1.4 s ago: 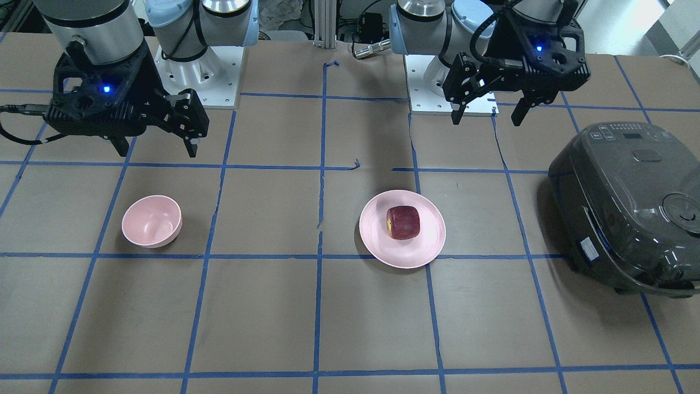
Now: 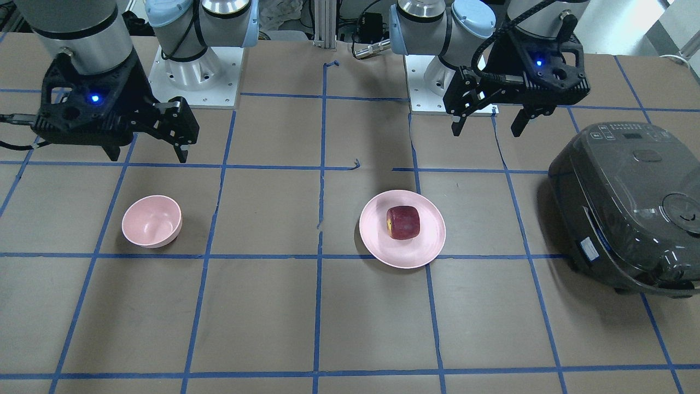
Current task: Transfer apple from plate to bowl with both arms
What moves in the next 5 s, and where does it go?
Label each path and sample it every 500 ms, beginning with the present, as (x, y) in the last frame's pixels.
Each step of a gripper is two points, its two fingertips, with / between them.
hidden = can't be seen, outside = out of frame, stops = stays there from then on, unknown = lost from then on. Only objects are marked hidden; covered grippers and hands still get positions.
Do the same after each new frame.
dark red apple: (402, 222) (402, 222) (402, 222) (402, 222) (402, 222) (402, 222) (403, 223) (405, 224) (407, 225) (385, 222) (331, 213)
small pink bowl: (151, 221) (151, 221) (151, 221) (151, 221) (155, 220) (158, 219) (172, 219) (209, 218) (247, 217) (268, 217) (268, 217)
robot's left gripper: (515, 134)/(461, 133) (514, 135)/(461, 134) (513, 138)/(459, 137) (497, 160)/(448, 162) (451, 197)/(408, 199) (430, 221)/(391, 223) (422, 228)/(386, 229) (419, 232)/(391, 233) (434, 232)/(403, 231) (406, 226)/(375, 223) (343, 219)/(312, 217)
robot's right gripper: (181, 157)/(118, 156) (89, 164)/(25, 162) (56, 163)/outside (105, 191)/(55, 191) (149, 215)/(112, 215) (141, 219)/(131, 219) (157, 224)/(155, 225) (233, 218)/(231, 218) (251, 214)/(243, 214) (246, 215)/(203, 214) (213, 165)/(155, 161)

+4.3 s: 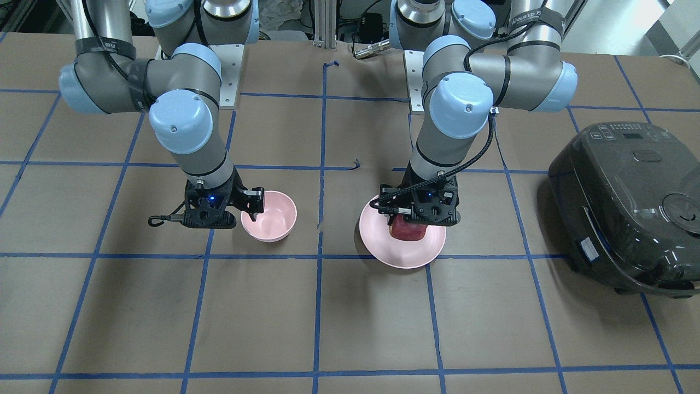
dark red apple: (408, 225) (354, 217) (301, 208) (280, 212) (273, 221) stops
robot's left gripper: (423, 229)/(391, 226) (374, 224)/(342, 222) (311, 212)/(280, 209) (288, 214)/(258, 213) (289, 227)/(258, 226) (290, 222)/(250, 219) (348, 224)/(308, 222) (381, 214)/(341, 212) (444, 195)/(401, 193) (507, 140)/(455, 139) (515, 131)/(460, 130)
robot's right gripper: (252, 217)/(226, 217) (224, 193)/(171, 190) (209, 151)/(147, 147) stops

